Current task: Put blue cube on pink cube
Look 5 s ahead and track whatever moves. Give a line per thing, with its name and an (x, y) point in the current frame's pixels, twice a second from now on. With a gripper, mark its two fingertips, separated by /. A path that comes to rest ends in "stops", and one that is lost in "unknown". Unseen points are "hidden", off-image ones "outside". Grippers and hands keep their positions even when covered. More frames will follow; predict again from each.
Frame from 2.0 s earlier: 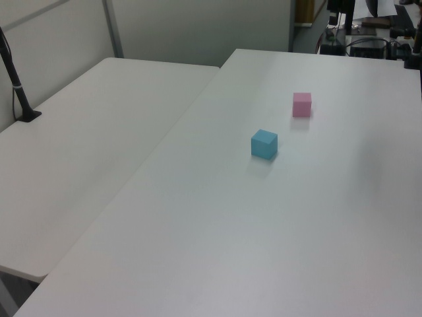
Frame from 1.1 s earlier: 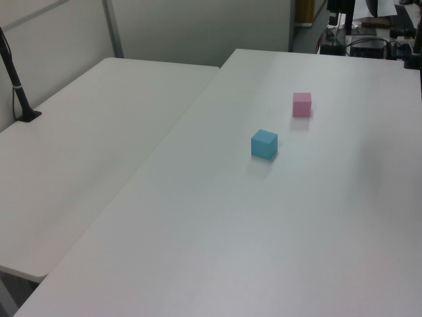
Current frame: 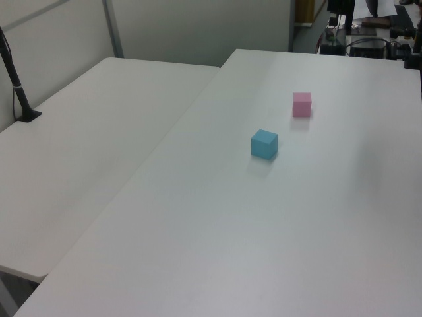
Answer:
gripper: (343, 15)/(333, 26) (343, 15)/(334, 26) (342, 16)/(333, 27) (341, 17)/(333, 28) (339, 21)/(331, 32) (321, 35)/(312, 41) (293, 71)/(282, 78) (282, 104)/(269, 115) (276, 124)/(262, 138) (273, 133)/(260, 149) (269, 141)/(260, 152)

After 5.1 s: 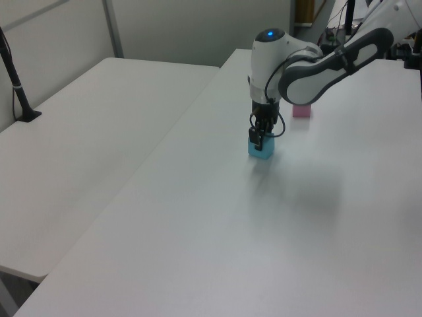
blue cube: (261, 145) (272, 115) (296, 85) (311, 62) (318, 48) (313, 49) (309, 66) (305, 77) (304, 85) (303, 89) (303, 89)
gripper: (267, 140)/(259, 150) (279, 110)/(271, 119) (302, 80)/(299, 90) (313, 57)/(313, 66) (318, 42)/(319, 50) (314, 46)/(315, 54) (311, 63)/(311, 71) (307, 74)/(306, 83) (306, 81)/(305, 89) (306, 77)/(305, 91) (320, 52)/(316, 64)

